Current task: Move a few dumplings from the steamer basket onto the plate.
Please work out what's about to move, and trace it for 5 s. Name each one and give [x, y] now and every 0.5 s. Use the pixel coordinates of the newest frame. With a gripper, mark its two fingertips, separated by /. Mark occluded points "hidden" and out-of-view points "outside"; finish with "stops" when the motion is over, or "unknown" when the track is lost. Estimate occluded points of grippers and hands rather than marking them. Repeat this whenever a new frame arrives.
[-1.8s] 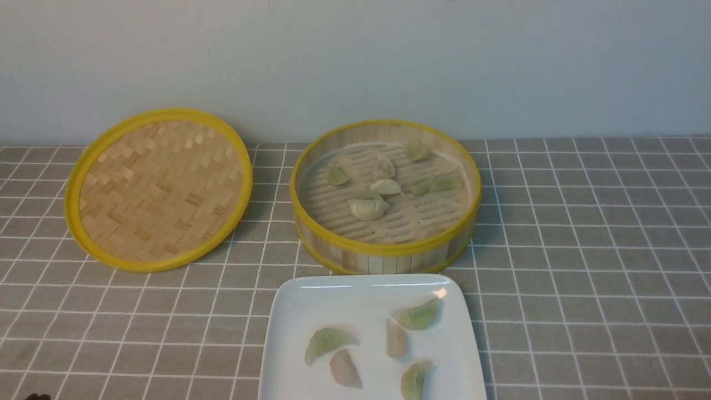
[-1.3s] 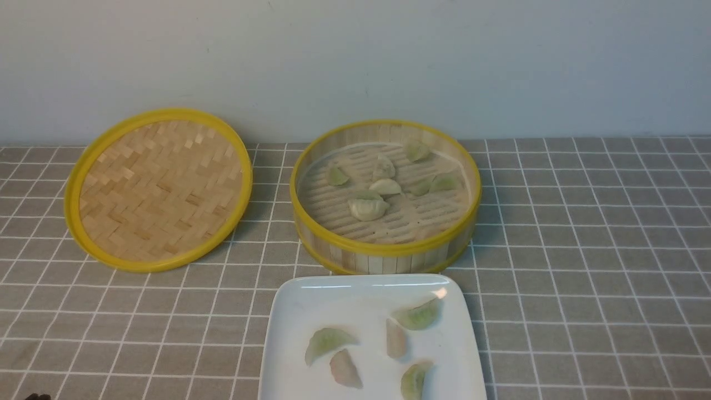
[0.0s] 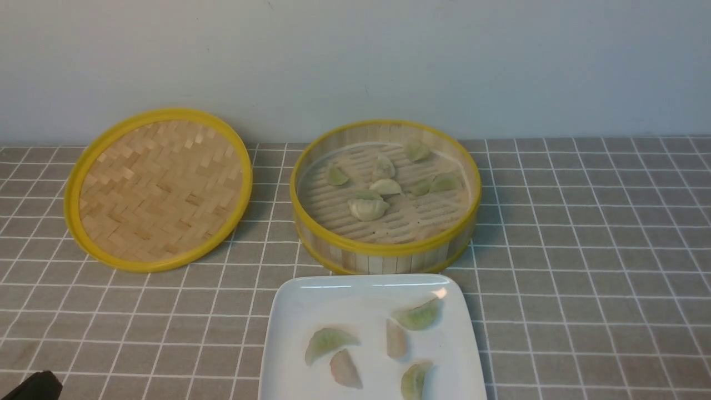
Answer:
large pleated white dumpling: [368, 209] [368, 209] [368, 209] [368, 209] [368, 209] hidden hidden hidden [327, 238] [347, 318] [356, 346]
slim green dumpling: [366, 198] [366, 198] [366, 198] [366, 198] hidden hidden hidden hidden hidden [345, 318] [337, 306]
robot's left gripper: [54, 386]/[54, 386] outside [163, 266]/[163, 266] [278, 217]/[278, 217] [346, 186]/[355, 191] [354, 190]/[386, 212] [376, 202]/[389, 213] [359, 156]/[374, 169] [349, 229]/[367, 240] [348, 304]/[365, 313] [353, 273]/[381, 287]
robot's right gripper: outside outside outside [705, 263]/[705, 263] [702, 263]/[702, 263] [702, 263]/[702, 263] [702, 263]/[702, 263] [701, 263]/[701, 263] [689, 259]/[689, 259] [685, 257]/[685, 257] [675, 222]/[675, 222]

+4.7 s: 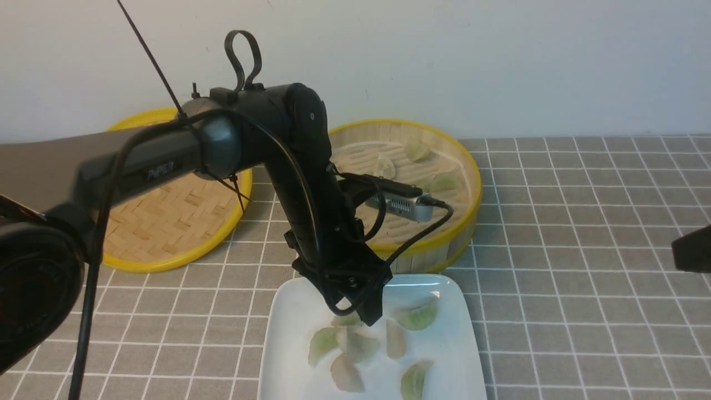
slim green dumpling: [345, 318] [332, 299] stops
robot's left gripper: [342, 302]/[371, 318] [362, 239]/[367, 242] [306, 181]/[306, 181] [200, 347]/[200, 347] [160, 397]/[160, 397] outside outside outside outside outside outside
robot's right gripper: [684, 256]/[684, 256] [672, 180]/[672, 180] [610, 61]/[611, 61] [458, 93]/[458, 93] [390, 174]/[400, 168] [382, 191]/[402, 174] [388, 196]/[403, 183] [407, 110]/[407, 110] [397, 186]/[416, 174] [389, 205]/[403, 192] [391, 151]/[406, 141]

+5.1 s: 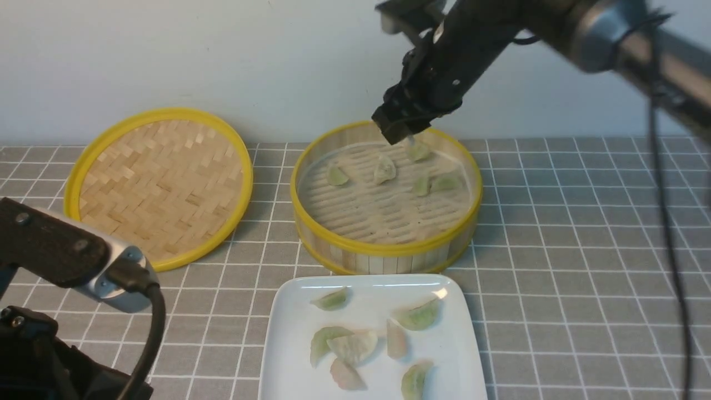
white crescent dumpling: hidden [399, 276] [383, 384] [381, 387] stops
robot's left gripper: outside [147, 378]/[147, 378] [149, 375]/[149, 375] [149, 373]/[149, 373] [170, 313]/[170, 313] [184, 242]/[184, 242] [169, 242]/[169, 242] [36, 270]/[36, 270] [22, 271]/[22, 271] [41, 353]/[41, 353] outside
robot's right gripper: [391, 134]/[408, 125] [408, 343]/[424, 330] [368, 383]/[392, 361] [372, 322]/[389, 309] [647, 115]/[647, 115] outside outside stops

